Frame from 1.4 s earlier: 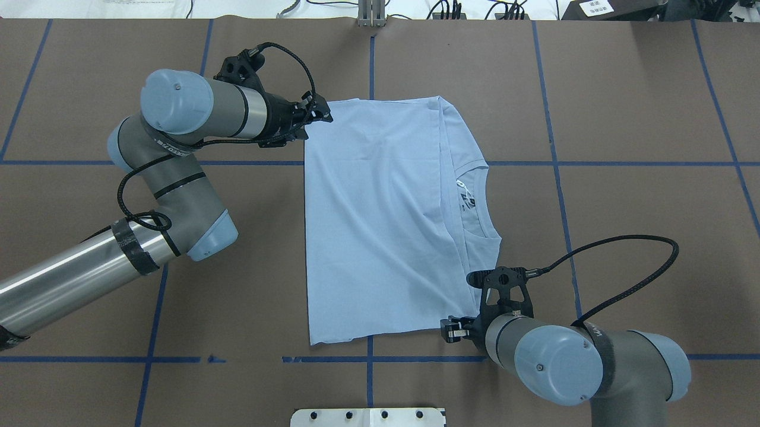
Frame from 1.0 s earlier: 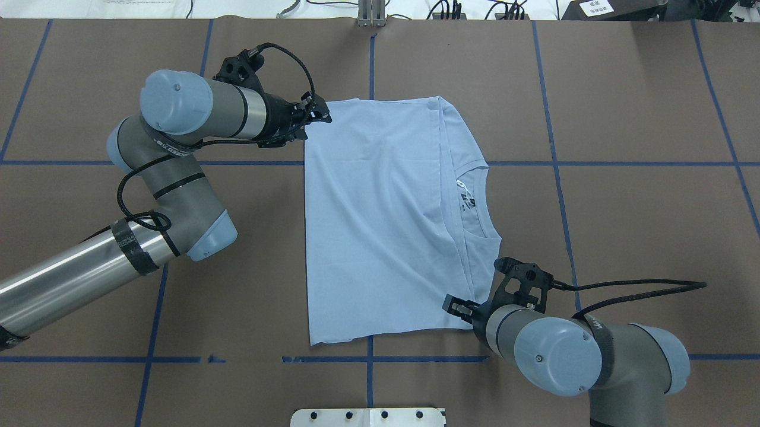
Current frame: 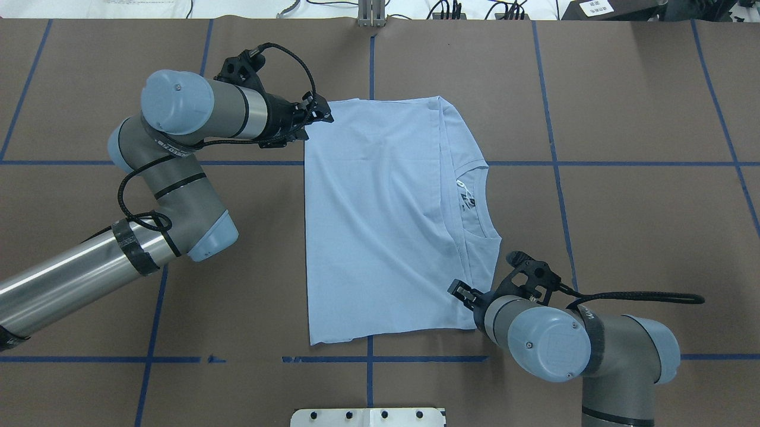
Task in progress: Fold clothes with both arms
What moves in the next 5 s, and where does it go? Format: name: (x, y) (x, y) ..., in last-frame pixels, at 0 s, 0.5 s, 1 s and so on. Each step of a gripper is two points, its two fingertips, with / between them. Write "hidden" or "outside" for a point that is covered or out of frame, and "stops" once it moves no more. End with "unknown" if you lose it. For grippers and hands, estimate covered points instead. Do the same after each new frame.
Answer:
robot's left gripper: (308, 134)/(331, 118) (309, 137)/(332, 120) (309, 137)/(332, 120) (309, 137)/(332, 120) (308, 138)/(331, 121) (310, 150)/(332, 132) (303, 226)/(325, 207) (309, 327)/(334, 308) (306, 352)/(331, 333) (306, 351)/(327, 335) (325, 344)/(326, 343)
robot's right gripper: (460, 292)/(490, 312) (459, 293)/(488, 313) (460, 296)/(489, 316) (462, 298)/(489, 318) (471, 308)/(474, 310) (469, 309)/(471, 310) (472, 313)/(474, 314) (471, 317)/(472, 319) stops

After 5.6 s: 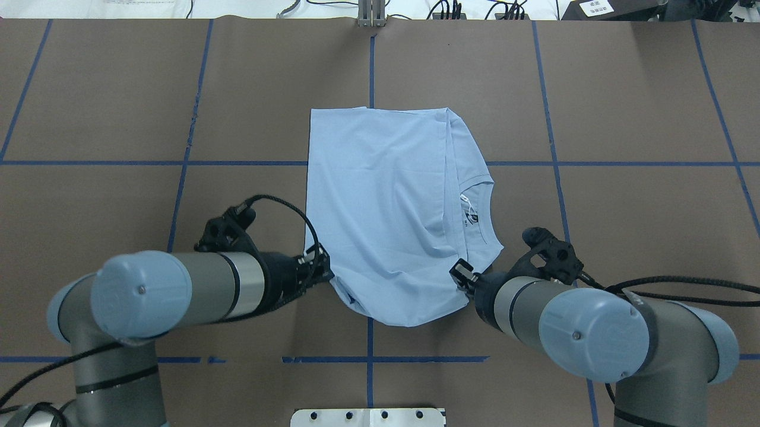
light blue t-shirt: (398, 215) (398, 182) (398, 170) (396, 161) stops
robot's left gripper: (330, 276)/(330, 275) (322, 179)/(323, 178) (332, 136)/(333, 136) (325, 98)/(326, 97) (307, 76)/(332, 68) (274, 84)/(312, 76) (150, 68)/(188, 73) outside/(43, 50) outside outside outside
robot's right gripper: (463, 286)/(465, 287) (470, 200)/(471, 201) (465, 141)/(467, 143) (449, 111)/(452, 113) (454, 71)/(480, 87) (480, 61)/(517, 79) (606, 54)/(647, 61) (733, 69)/outside outside outside outside

